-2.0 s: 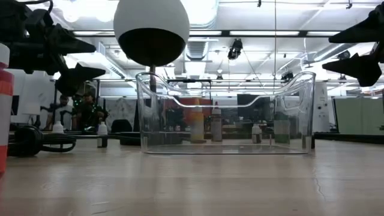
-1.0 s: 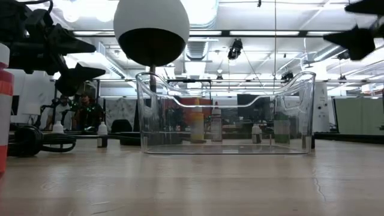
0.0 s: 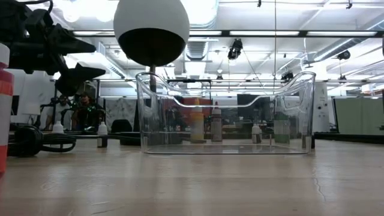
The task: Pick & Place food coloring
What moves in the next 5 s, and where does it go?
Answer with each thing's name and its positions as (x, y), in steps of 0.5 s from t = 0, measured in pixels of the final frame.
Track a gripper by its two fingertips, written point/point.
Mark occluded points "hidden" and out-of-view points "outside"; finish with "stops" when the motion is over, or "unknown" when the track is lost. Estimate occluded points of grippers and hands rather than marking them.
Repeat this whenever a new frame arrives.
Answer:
robot's right gripper: outside outside outside outside outside outside (242, 32)/(254, 24) (247, 75)/(255, 70) (245, 93)/(254, 90) (242, 102)/(256, 101) (246, 113)/(263, 112)

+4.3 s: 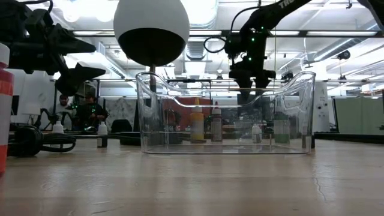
small red food coloring bottle: (258, 133) (258, 133) (258, 133) (258, 133) (258, 133) (258, 133) (258, 133) (257, 124) (256, 113) (254, 98) (256, 78)
robot's right gripper: (244, 101)/(256, 99) (244, 108)/(260, 108) (247, 120)/(265, 119) (248, 128)/(265, 127) (248, 133)/(263, 132) (248, 133)/(262, 131) (249, 132)/(258, 131) (254, 132)/(257, 132) (252, 124)/(254, 124) (253, 90)/(255, 90) (262, 65)/(262, 66)

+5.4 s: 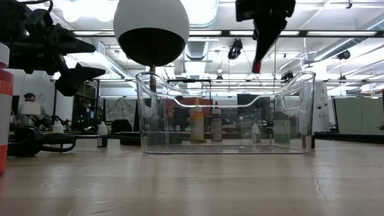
small red food coloring bottle: (257, 62) (244, 61) (242, 74) (244, 94) (247, 110) (246, 122) (245, 129) (244, 131) stops
robot's right gripper: (257, 60)/(257, 61) (242, 55)/(241, 57) (242, 70)/(241, 71) (244, 89)/(243, 90) (248, 107)/(246, 108) (247, 121)/(245, 120) (246, 128)/(244, 127) (247, 130)/(244, 129) (245, 116)/(239, 115) (242, 78)/(239, 80) (276, 57)/(270, 62)

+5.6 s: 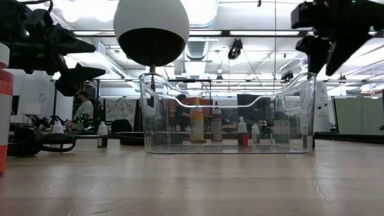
small dark food coloring bottle: (310, 136) (310, 136) (310, 136) (310, 136) (310, 136) (310, 136) (310, 136) (313, 123) (315, 101) (296, 83) (277, 65)
robot's right gripper: (326, 76)/(310, 80) (331, 95)/(314, 98) (333, 106)/(315, 108) (322, 114)/(307, 115) (319, 126)/(306, 126) (316, 132)/(303, 131) (314, 132)/(306, 132) (313, 131)/(311, 131) (314, 99)/(311, 100) (311, 67)/(308, 68) (281, 56)/(279, 57)

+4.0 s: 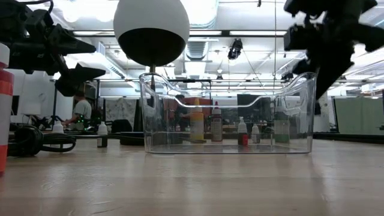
small dark food coloring bottle: (315, 101) (296, 83) (277, 65) (256, 71) (235, 84) (228, 101) (227, 117) (228, 127) (229, 129) (230, 130) (231, 131)
robot's right gripper: (314, 99)/(311, 100) (311, 67)/(308, 68) (281, 56)/(279, 57) (250, 70)/(249, 71) (230, 84)/(229, 84) (226, 97)/(225, 97) (227, 116)/(226, 116) (227, 124)/(226, 124) (232, 128)/(228, 127) (224, 110)/(221, 110) (223, 75)/(224, 77)

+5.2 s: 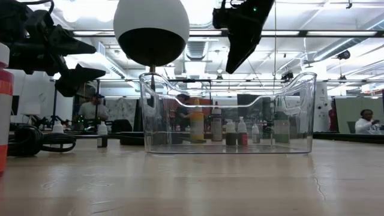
small white-labeled food coloring bottle: (256, 133) (256, 133) (256, 133) (256, 133) (256, 133) (256, 133) (256, 133) (255, 133) (252, 128) (245, 114) (243, 93)
robot's right gripper: (228, 71)/(230, 73) (232, 77)/(239, 79) (239, 106)/(250, 105) (241, 119)/(256, 117) (246, 126)/(261, 124) (246, 130)/(260, 128) (247, 132)/(262, 130) (250, 132)/(258, 131) (250, 130)/(252, 130) (242, 111)/(245, 111) (240, 88)/(242, 88)

